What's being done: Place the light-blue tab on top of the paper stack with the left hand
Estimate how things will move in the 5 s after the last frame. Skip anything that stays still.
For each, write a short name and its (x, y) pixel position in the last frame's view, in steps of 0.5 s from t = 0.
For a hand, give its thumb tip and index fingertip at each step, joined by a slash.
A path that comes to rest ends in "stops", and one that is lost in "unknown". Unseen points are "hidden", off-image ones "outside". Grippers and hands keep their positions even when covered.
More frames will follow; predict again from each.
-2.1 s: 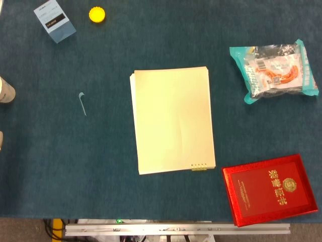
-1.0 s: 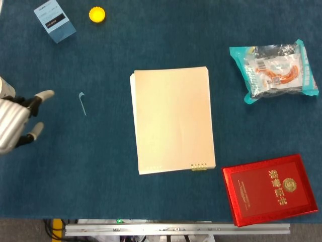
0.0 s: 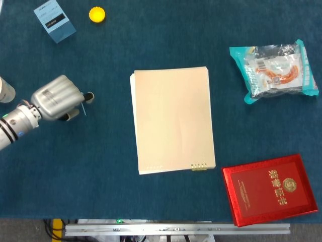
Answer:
light-blue paper tab: (82, 103) (82, 103) (82, 103) (82, 103) (82, 103) (82, 103) (82, 104) (82, 105) (84, 106) (94, 107) (130, 129)
left robot hand: (77, 111)/(90, 101) (84, 112)/(92, 105) (86, 113)/(93, 107) (83, 113)/(89, 107) (83, 114)/(89, 108) (84, 114)/(88, 110) (84, 114)/(87, 110) (85, 113)/(87, 109) (88, 111)/(89, 107) (98, 112)/(99, 108) (133, 135)/(136, 130)

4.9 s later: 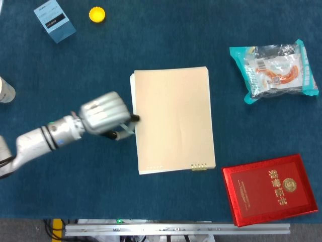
light-blue paper tab: (125, 127) (151, 138) (158, 136) (158, 135) (158, 135) (158, 135) (158, 135) (158, 134) stops
left robot hand: (128, 133)/(131, 128) (153, 143)/(156, 139) (160, 141)/(163, 138) (157, 140)/(163, 135) (150, 140)/(164, 130) (145, 126)/(165, 105) (151, 131)/(173, 107) (148, 128)/(168, 104) (148, 127)/(166, 103) (150, 127)/(169, 102) (150, 124)/(168, 98)

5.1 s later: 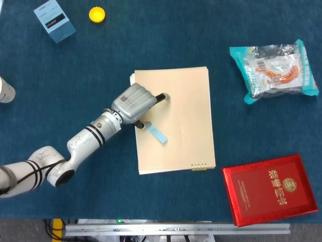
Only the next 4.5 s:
left robot hand: (149, 124)/(168, 97) (150, 129)/(171, 104) (151, 130)/(171, 106) (153, 133)/(173, 107) (153, 130)/(174, 105) (152, 129)/(171, 104) (147, 127)/(165, 101) (138, 116)/(155, 88) (103, 101)/(112, 66) (63, 91)/(64, 51)

